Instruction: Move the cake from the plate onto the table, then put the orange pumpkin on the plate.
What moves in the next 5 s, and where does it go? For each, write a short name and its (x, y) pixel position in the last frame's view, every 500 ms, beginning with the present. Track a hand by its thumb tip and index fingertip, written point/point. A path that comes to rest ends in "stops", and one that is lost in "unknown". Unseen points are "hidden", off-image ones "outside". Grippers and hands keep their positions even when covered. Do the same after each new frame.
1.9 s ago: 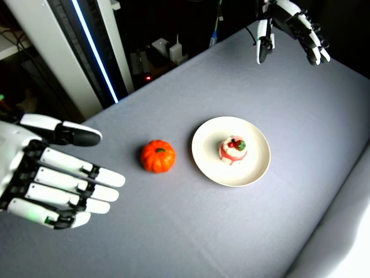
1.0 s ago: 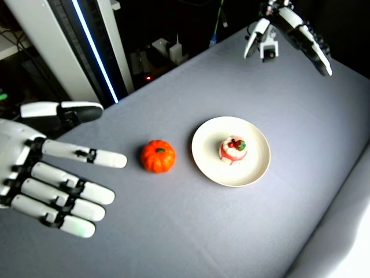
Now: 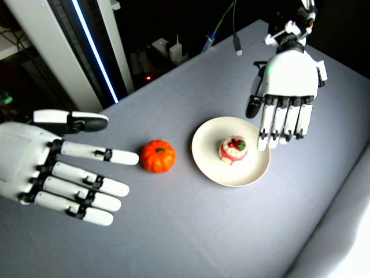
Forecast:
small red and white cake: (233, 150) (233, 150) (233, 150) (235, 156) (238, 155) (243, 140) (251, 128) (260, 116) (267, 116) stops
left robot hand: (108, 122)/(138, 159) (108, 120)/(139, 159) (107, 119)/(139, 159) (107, 117)/(140, 158) (107, 117)/(140, 158) (107, 118)/(140, 159) (108, 118)/(140, 158) (108, 119)/(140, 158) (109, 119)/(141, 158) (109, 122)/(142, 160) (131, 139)/(184, 163)
right robot hand: (249, 117)/(261, 150) (235, 122)/(251, 160) (227, 131)/(243, 169) (228, 142)/(244, 177) (232, 144)/(246, 174) (237, 130)/(249, 155) (243, 122)/(258, 141) (250, 114)/(266, 127) (249, 107)/(287, 133) (243, 76)/(317, 94) (250, 50)/(339, 55)

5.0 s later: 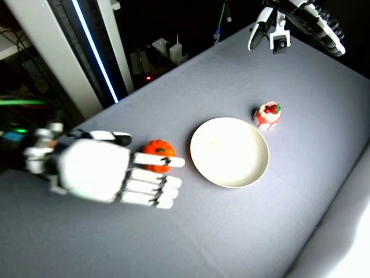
orange pumpkin: (158, 156) (158, 152) (158, 149) hidden (168, 138) (195, 139) hidden hidden hidden hidden hidden
left robot hand: (131, 139)/(184, 163) (134, 136)/(185, 152) (142, 136)/(180, 145) (151, 134)/(175, 140) (160, 123)/(189, 131) (191, 120)/(217, 130) (210, 122)/(234, 131) (212, 125)/(239, 134) (216, 125)/(242, 135) (219, 126)/(244, 137) (222, 129)/(244, 139)
right robot hand: (250, 50)/(339, 55) (256, 57)/(325, 66) (257, 63)/(320, 71) (254, 64)/(326, 69) (249, 62)/(322, 71) (242, 69)/(307, 85) (233, 73)/(297, 95) (232, 74)/(294, 96) (234, 77)/(293, 96) (236, 79)/(291, 96) (244, 77)/(288, 93)

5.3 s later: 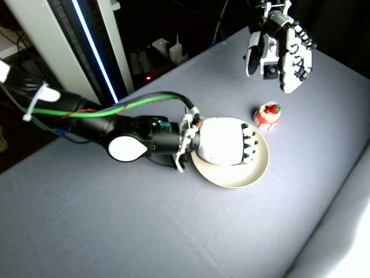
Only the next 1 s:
orange pumpkin: hidden (226, 153) (223, 165)
left robot hand: (224, 131)/(244, 140) (225, 125)/(266, 128) (230, 120)/(282, 123)

